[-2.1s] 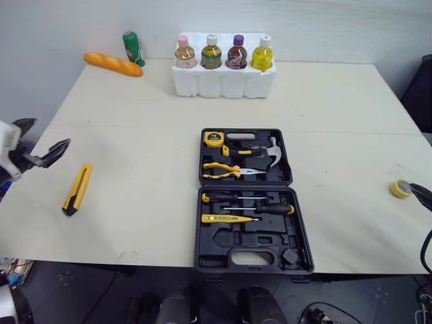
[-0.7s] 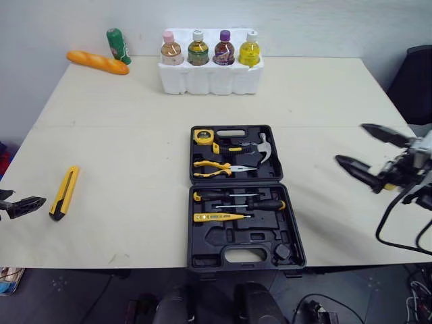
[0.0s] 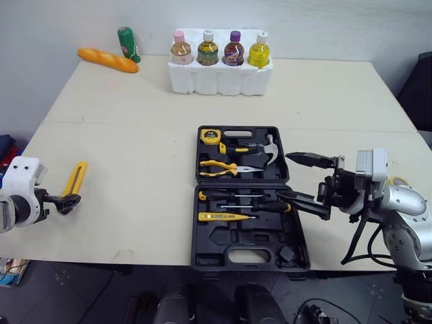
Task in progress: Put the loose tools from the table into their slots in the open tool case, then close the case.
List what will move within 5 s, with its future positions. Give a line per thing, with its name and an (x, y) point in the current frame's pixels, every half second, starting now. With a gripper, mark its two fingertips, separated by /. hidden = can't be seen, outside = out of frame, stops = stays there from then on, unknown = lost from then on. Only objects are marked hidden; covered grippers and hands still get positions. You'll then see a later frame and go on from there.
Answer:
yellow utility knife: (73, 188) (74, 187) (124, 184) (173, 182) (235, 215) (255, 231) (251, 232) (252, 231) (253, 238) stops
yellow tape roll: (398, 186) (400, 186) hidden hidden (406, 191) (405, 191) (405, 191) (406, 192) (404, 190) (410, 194) (409, 194)
black plastic tool case: (246, 200) (247, 200) (249, 201) (251, 202) (252, 202) (252, 202) (252, 202) stops
left gripper: (76, 196)/(81, 198) (82, 196)/(88, 197) (122, 188)/(128, 197) (162, 181)/(167, 196) (218, 209)/(221, 226) (237, 223)/(239, 241) (236, 225)/(238, 243) (239, 225)/(242, 244) (248, 227)/(252, 246) (267, 229)/(265, 235) (270, 236)/(268, 240)
right gripper: (284, 155)/(276, 193) (287, 162)/(279, 199) (304, 165)/(294, 200) (322, 168)/(308, 200) (331, 203)/(319, 237) (334, 220)/(323, 256) (330, 219)/(319, 255) (325, 213)/(313, 248) (325, 207)/(311, 242) (340, 213)/(323, 248) (341, 209)/(321, 243)

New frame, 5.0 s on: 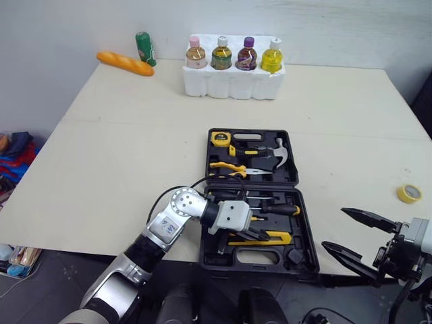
yellow utility knife: (256, 239) (257, 241) (256, 241) (254, 240) (250, 241) (247, 239) (246, 239) stops
yellow tape roll: (409, 194) (410, 197) (410, 197) (408, 194) (403, 192) (399, 188) (396, 187) (395, 183) (395, 181) stops
black plastic tool case: (255, 203) (257, 205) (257, 205) (254, 205) (251, 204) (247, 203) (246, 202) (246, 201) stops
left gripper: (270, 236)/(268, 240) (266, 237)/(263, 242) (254, 215)/(254, 226) (182, 133)/(196, 162) (75, 144)/(103, 155) (96, 148)/(121, 163) (182, 133)/(195, 162) (235, 142)/(241, 178) (243, 145)/(248, 183) stops
right gripper: (341, 209)/(321, 243) (340, 210)/(320, 242) (358, 205)/(336, 235) (414, 186)/(383, 213) outside outside (427, 186)/(404, 205) (408, 187)/(389, 205) (396, 179)/(381, 197) (388, 178)/(373, 192) (381, 179)/(366, 188)

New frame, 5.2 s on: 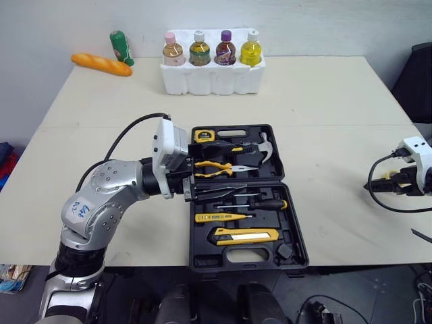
yellow tape roll: (392, 180) (390, 184) (385, 186) (377, 172) (340, 220) (329, 216) (323, 214) (323, 213) (324, 216) (324, 219) (300, 222)
left gripper: (241, 146)/(248, 186) (242, 144)/(248, 184) (241, 144)/(248, 184) (242, 151)/(248, 191) (238, 167)/(244, 210) (238, 175)/(243, 216) (237, 178)/(241, 219) (236, 177)/(240, 218) (237, 176)/(241, 218) (237, 179)/(239, 225) (219, 197)/(217, 246)
right gripper: (378, 180)/(363, 187) (366, 182)/(361, 184) (377, 182)/(373, 186) (375, 173)/(371, 181) (340, 220)/(335, 232) (327, 211)/(325, 233) (332, 210)/(334, 240) (328, 210)/(336, 243) (322, 213)/(329, 236) (323, 218)/(327, 227) (301, 221)/(305, 232)

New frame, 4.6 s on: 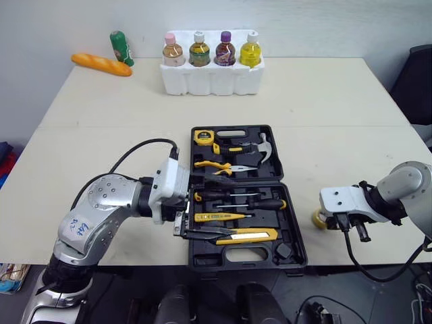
yellow tape roll: (324, 219) (294, 223) (287, 246) (288, 249) (290, 250) (292, 251) (292, 251) (290, 250) (288, 250) (288, 251) (283, 252)
left gripper: (236, 183)/(236, 233) (215, 201)/(212, 249) (217, 206)/(215, 254) (218, 208)/(215, 255) (219, 209)/(216, 255) (220, 206)/(217, 252) (222, 206)/(220, 251) (221, 203)/(217, 245) (207, 195)/(203, 225) (184, 187)/(184, 197) (178, 183)/(179, 186)
right gripper: (323, 218)/(327, 227) (296, 222)/(299, 234) (286, 242)/(292, 252) (288, 246)/(294, 254) (289, 247)/(295, 255) (290, 249)/(297, 258) (281, 249)/(284, 256) (272, 248)/(274, 253) (277, 226)/(278, 230) (286, 191)/(286, 195) (286, 180)/(286, 184)

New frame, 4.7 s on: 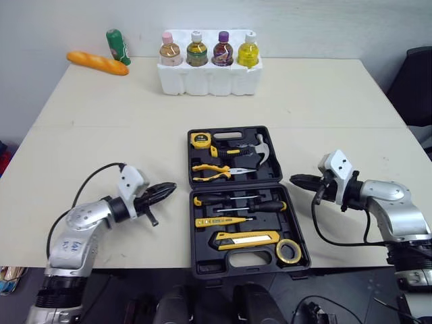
yellow utility knife: (244, 240) (237, 238) (229, 237) (226, 235) (226, 235) (225, 235) (225, 234) (226, 233) (227, 228) (222, 207) (217, 195)
yellow tape roll: (288, 251) (279, 253) (270, 255) (265, 256) (266, 256) (266, 256) (266, 254) (267, 252) (268, 246) (261, 225) (252, 211)
black plastic tool case: (243, 201) (237, 201) (232, 201) (229, 201) (230, 201) (229, 199) (229, 198) (230, 197) (231, 192) (229, 166) (226, 155)
left gripper: (175, 184)/(177, 186) (179, 183)/(180, 186) (182, 182)/(183, 186) (168, 172)/(174, 180) (157, 159)/(167, 169) (181, 160)/(183, 163) (189, 157)/(190, 161) (195, 157)/(196, 162) (199, 156)/(199, 161) (195, 139)/(196, 144) (183, 132)/(185, 137)
right gripper: (290, 177)/(290, 180) (284, 182)/(283, 186) (277, 187)/(277, 192) (284, 186)/(279, 194) (284, 176)/(277, 184) (263, 169)/(263, 173) (268, 168)/(268, 173) (271, 166)/(271, 171) (270, 162)/(270, 167) (270, 148)/(269, 153) (274, 140)/(269, 145)

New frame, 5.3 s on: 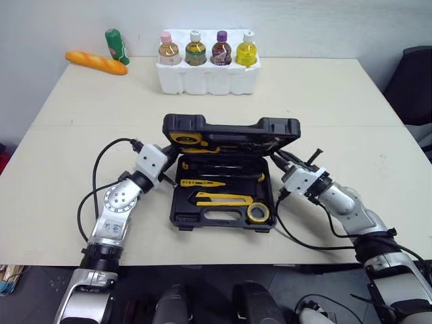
black plastic tool case: (227, 171) (223, 192) (223, 194) (227, 194) (236, 193) (245, 192) (246, 191) (243, 190) (244, 190) (249, 190) (248, 190)
left gripper: (177, 146)/(180, 151) (140, 183)/(151, 196) (153, 148)/(155, 153) (185, 134)/(187, 137) (192, 143)/(193, 147) (192, 160)/(192, 164) (187, 171)/(187, 175) (181, 175)/(182, 179) (200, 165)/(202, 169) (257, 156)/(260, 161) (294, 171)/(296, 174)
right gripper: (277, 150)/(271, 155) (317, 176)/(299, 201) (293, 218)/(290, 226) (277, 255)/(276, 261) (275, 240)/(275, 245) (286, 218)/(285, 222) (293, 204)/(291, 208) (290, 198)/(288, 203) (295, 199)/(292, 204) (305, 209)/(303, 213) (307, 213)/(305, 217)

